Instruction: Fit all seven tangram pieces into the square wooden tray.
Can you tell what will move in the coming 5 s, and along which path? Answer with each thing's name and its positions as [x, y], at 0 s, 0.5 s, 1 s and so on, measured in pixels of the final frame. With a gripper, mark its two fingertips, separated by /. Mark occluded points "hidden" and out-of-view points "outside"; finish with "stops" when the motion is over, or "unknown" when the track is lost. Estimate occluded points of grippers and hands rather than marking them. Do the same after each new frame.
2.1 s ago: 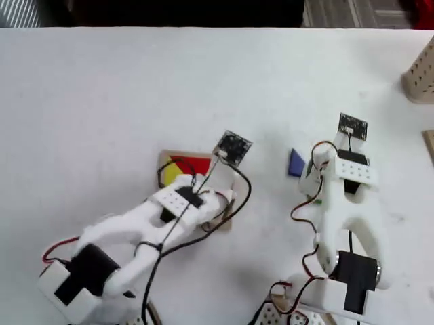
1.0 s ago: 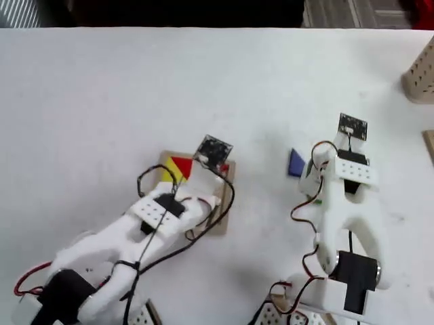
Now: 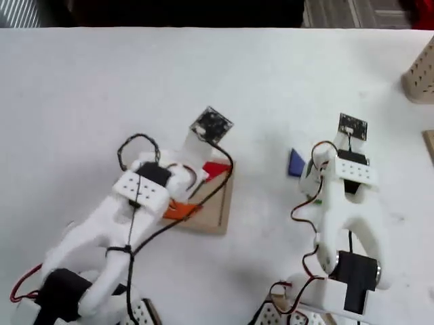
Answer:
small brown triangle piece: hidden hidden hidden hidden hidden hidden hidden hidden [338, 180] [337, 178] [340, 171]
left gripper: [184, 193]/[190, 197] [177, 192]/[189, 197] [150, 173]/[160, 176] [151, 166]/[160, 168] stops
right gripper: [328, 193]/[317, 191] [341, 194]/[330, 190] [341, 194]/[330, 190] [342, 194]/[331, 190] [346, 194]/[335, 190] [349, 195]/[338, 190] [351, 193]/[341, 187] [353, 191]/[343, 183] [353, 188]/[343, 179] [349, 181]/[338, 169] [350, 175]/[339, 162]

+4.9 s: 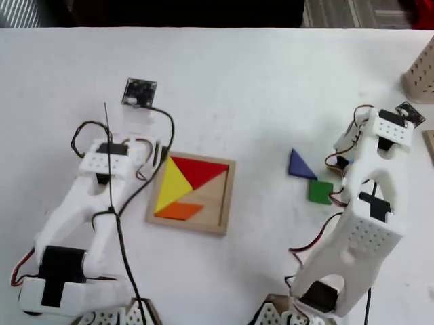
small brown triangle piece: [340, 172] [340, 169] [339, 165] [338, 163] [336, 162] [328, 166] [317, 169] [303, 163] hidden hidden [301, 163]
purple triangle piece: [300, 167] [300, 167] [300, 167] [300, 167] [300, 167] [300, 167] [292, 170] stops
right gripper: [350, 175]/[340, 162] [348, 173]/[338, 160] [346, 171]/[336, 158] [346, 168]/[337, 154] [343, 167]/[333, 152] [337, 169]/[327, 154] [326, 171]/[317, 156] [313, 163]/[301, 148] [305, 166]/[288, 153] [305, 169]/[289, 160] [308, 168]/[296, 160]

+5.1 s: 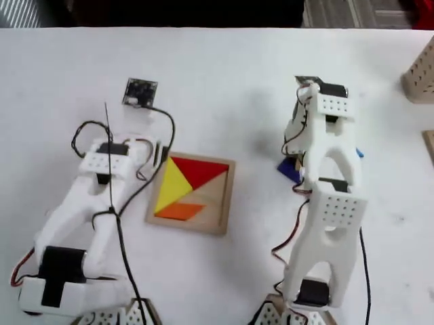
small brown triangle piece: [301, 163] [282, 158] [219, 187] [217, 187] [216, 187] [216, 188] hidden hidden hidden hidden hidden
left gripper: [152, 165]/[161, 167] [146, 162]/[157, 164] [134, 156]/[144, 156] [145, 166]/[156, 168] [156, 175]/[167, 179] [181, 190]/[191, 195] [200, 199]/[208, 206] [201, 204]/[207, 209] [202, 207]/[207, 212] [212, 212]/[218, 218] [213, 205]/[219, 211]
right gripper: [309, 167]/[297, 159] [290, 162]/[275, 156] [227, 185]/[213, 188] [259, 188]/[241, 190] [290, 191]/[270, 193] [309, 193]/[291, 193] [319, 194]/[302, 194] stops

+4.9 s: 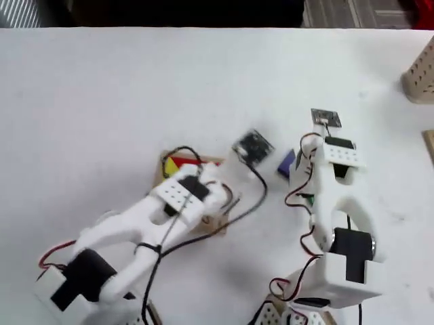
green square piece: [319, 195] [319, 195] [319, 195] [319, 195] [319, 195] [319, 195] [319, 195] [321, 196] [325, 198] [330, 200] [330, 200]
left gripper: [212, 206]/[218, 212] [216, 203]/[222, 209] [207, 199]/[213, 205] [202, 198]/[208, 204] [204, 206]/[210, 212] [202, 211]/[208, 217] [195, 208]/[200, 214] [191, 206]/[197, 212] stops
right gripper: [319, 194]/[302, 194] [319, 194]/[302, 194] [319, 194]/[302, 194] [319, 194]/[302, 194] [320, 194]/[304, 193] [321, 194]/[304, 193] [321, 194]/[304, 193] [324, 195]/[307, 193] [332, 197]/[312, 193] [340, 198]/[317, 193] [340, 198]/[317, 193]

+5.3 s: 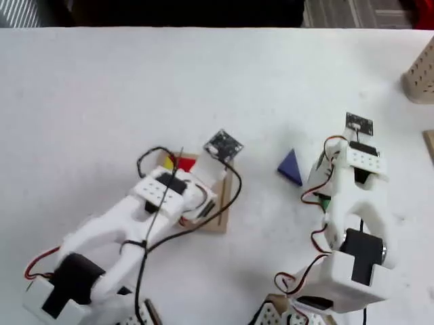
green square piece: [331, 200] [331, 200] [331, 200] [332, 199] [333, 199] [334, 198] [334, 198] [331, 196] [303, 188] [251, 184] [221, 192]
left gripper: [189, 209]/[197, 216] [192, 204]/[201, 211] [193, 201]/[201, 209] [175, 189]/[184, 195] [157, 178]/[166, 181] [154, 171]/[166, 174] [157, 171]/[171, 174] [156, 170]/[170, 173] [143, 163]/[157, 162] [123, 151]/[139, 143] [118, 148]/[134, 139]
right gripper: [340, 198]/[317, 193] [340, 198]/[317, 193] [340, 198]/[317, 193] [341, 198]/[319, 193] [343, 198]/[320, 193] [344, 198]/[322, 193] [344, 200]/[321, 194] [341, 198]/[319, 192] [314, 187]/[292, 184] [261, 180]/[240, 185] [230, 186]/[211, 196]

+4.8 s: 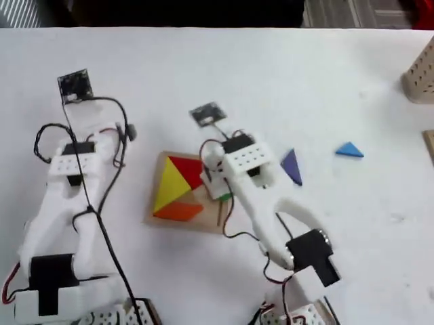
green square piece: [225, 190] [214, 196] hidden [210, 195] [207, 194] [206, 193] [205, 191] [204, 190] hidden hidden hidden
left gripper: [118, 148]/[134, 139] [118, 148]/[134, 139] [118, 148]/[134, 139] [117, 148]/[133, 139] [118, 148]/[133, 139] [123, 152]/[139, 144] [137, 161]/[152, 157] [151, 171]/[165, 169] [166, 181]/[180, 183] [181, 192]/[195, 197] [197, 202]/[211, 211]
right gripper: [235, 185]/[215, 194] [222, 189]/[204, 200] [216, 192]/[199, 202] [213, 183]/[195, 194] [222, 187]/[204, 197] [239, 190]/[221, 198] [269, 192]/[251, 196] [299, 193]/[280, 195] [310, 195]/[291, 195] [317, 197]/[298, 195] [323, 198]/[304, 196]

